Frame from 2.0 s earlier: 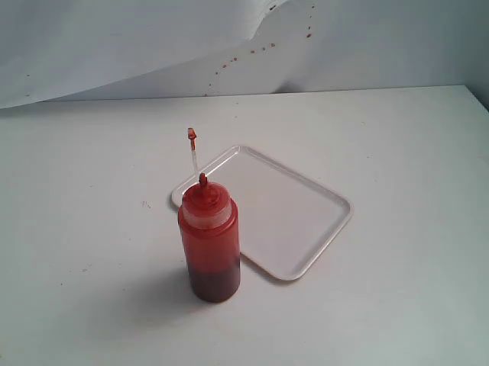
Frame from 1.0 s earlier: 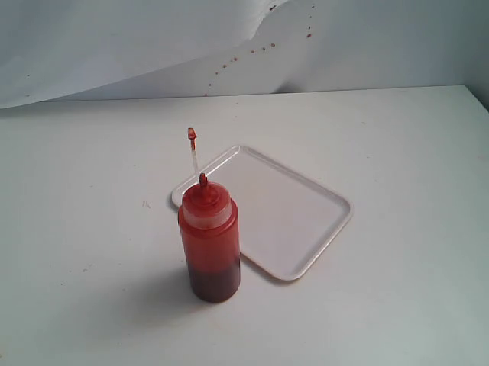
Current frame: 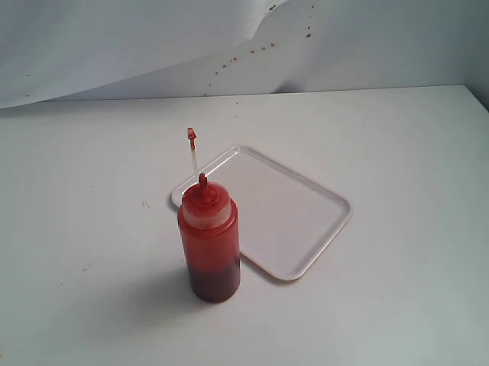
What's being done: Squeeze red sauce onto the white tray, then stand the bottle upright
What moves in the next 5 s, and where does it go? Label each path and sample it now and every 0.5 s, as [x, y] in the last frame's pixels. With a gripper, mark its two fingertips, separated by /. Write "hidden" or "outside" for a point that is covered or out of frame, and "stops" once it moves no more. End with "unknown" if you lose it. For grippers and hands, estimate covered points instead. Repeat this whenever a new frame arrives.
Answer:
robot's left gripper: outside outside [115, 253]/[115, 253] [143, 274]/[143, 274] [138, 266]/[147, 282] [123, 239]/[159, 300] [146, 224]/[172, 290] [174, 245]/[188, 305] [187, 235]/[197, 293] stops

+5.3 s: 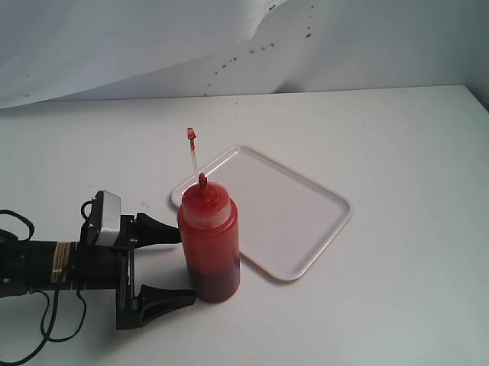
red sauce squeeze bottle: [210, 241] [210, 241] [210, 241] [210, 241] [211, 237] [213, 231] [213, 231] [214, 231] [214, 228] [216, 222] [193, 168]
robot's left gripper: [188, 237]/[197, 296] [188, 237]/[197, 296] [188, 236]/[197, 296] [197, 238]/[206, 300] [198, 224]/[210, 283] [200, 223]/[210, 281] [203, 217]/[213, 273] [233, 213]/[251, 268] [231, 211]/[251, 264] [233, 218]/[247, 253] [225, 166]/[242, 202]

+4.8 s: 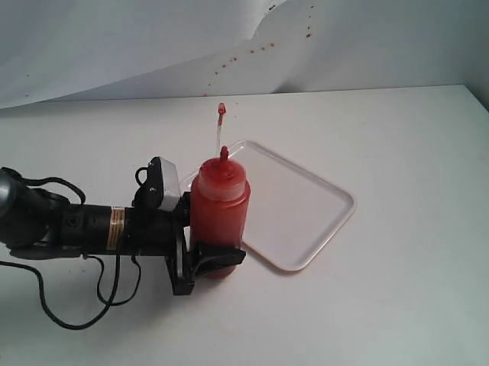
red sauce squeeze bottle: [219, 217] [155, 95] [123, 88] [190, 72] [221, 117] [208, 111] [215, 109] [202, 91] [204, 95] [210, 99] [212, 99]
robot's left gripper: [235, 216]/[246, 254] [158, 109]/[191, 138] [119, 103]/[159, 131] [163, 67]/[192, 117] [196, 89]/[201, 139] [203, 69]/[191, 116] [229, 70]/[194, 105] [223, 56]/[180, 80] [226, 60]/[181, 79] [237, 66]/[192, 85] [238, 67]/[194, 85]
robot's right gripper: outside outside outside outside outside outside [349, 60]/[349, 60] [279, 144]/[310, 116] [241, 114]/[275, 83] [205, 141]/[222, 111] [194, 142]/[214, 107]

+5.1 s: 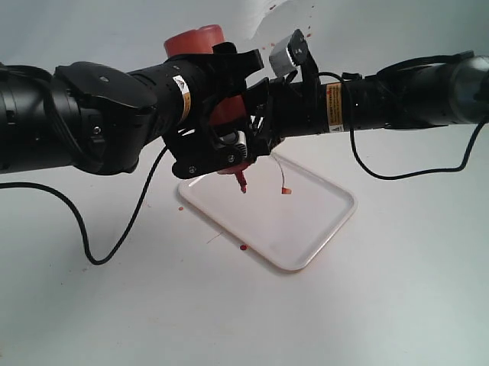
red sauce squeeze bottle: [212, 98] [211, 94] [212, 94] [213, 96] [214, 96] [211, 94] [204, 88] [196, 60] [174, 24] [164, 58] [161, 89]
robot's left gripper: [238, 67]/[194, 85] [239, 66]/[194, 85] [238, 66]/[194, 85] [239, 67]/[194, 85] [239, 67]/[195, 86] [237, 64]/[194, 87] [213, 56]/[179, 92] [189, 39]/[188, 93] outside/[161, 42] [156, 49]/[185, 82] [189, 129]/[200, 156]
robot's right gripper: [196, 139]/[218, 107] [202, 136]/[217, 111] [199, 140]/[217, 110] [195, 131]/[217, 101] [198, 129]/[214, 106] [205, 144]/[224, 106] [292, 74]/[313, 59] [296, 77]/[313, 67] [295, 76]/[312, 69] [231, 95]/[247, 78] [151, 124]/[165, 76]

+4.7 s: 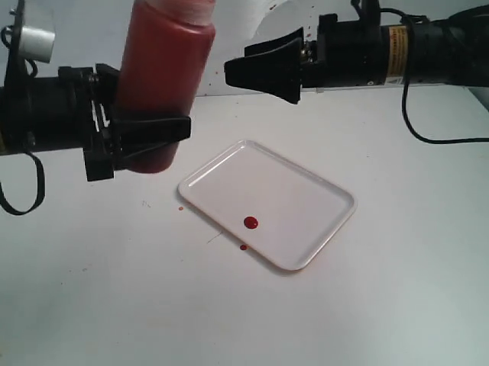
red sauce squeeze bottle: [160, 71] [161, 100] [159, 117] [157, 132] [162, 145] [182, 137] [195, 149] [209, 208] [204, 233] [194, 249] [191, 257]
robot's left gripper: [173, 92]/[189, 123] [190, 132]/[200, 158] [192, 137]/[200, 165] [193, 144]/[200, 172] [192, 157]/[199, 204] [180, 179]/[189, 232] [137, 186]/[166, 229] [88, 164]/[133, 187] [100, 157]/[141, 178] [108, 160]/[148, 178] [109, 159]/[149, 177]
robot's right gripper: [219, 76]/[237, 57] [124, 131]/[146, 80] [102, 130]/[125, 97] [102, 138]/[122, 104] [108, 169]/[121, 128] [137, 150]/[153, 113] [150, 159]/[165, 121] [175, 232]/[186, 191] [148, 280]/[155, 234] [143, 276]/[151, 230] [113, 233]/[134, 160]

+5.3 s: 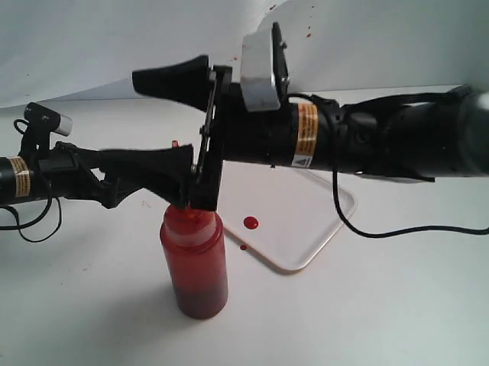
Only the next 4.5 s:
robot's left gripper: [109, 159]/[149, 177] [113, 155]/[151, 169] [131, 124]/[131, 124] [39, 106]/[39, 106] outside outside outside outside outside outside
robot's right gripper: [93, 161]/[127, 82] outside outside [400, 9]/[400, 9] stops

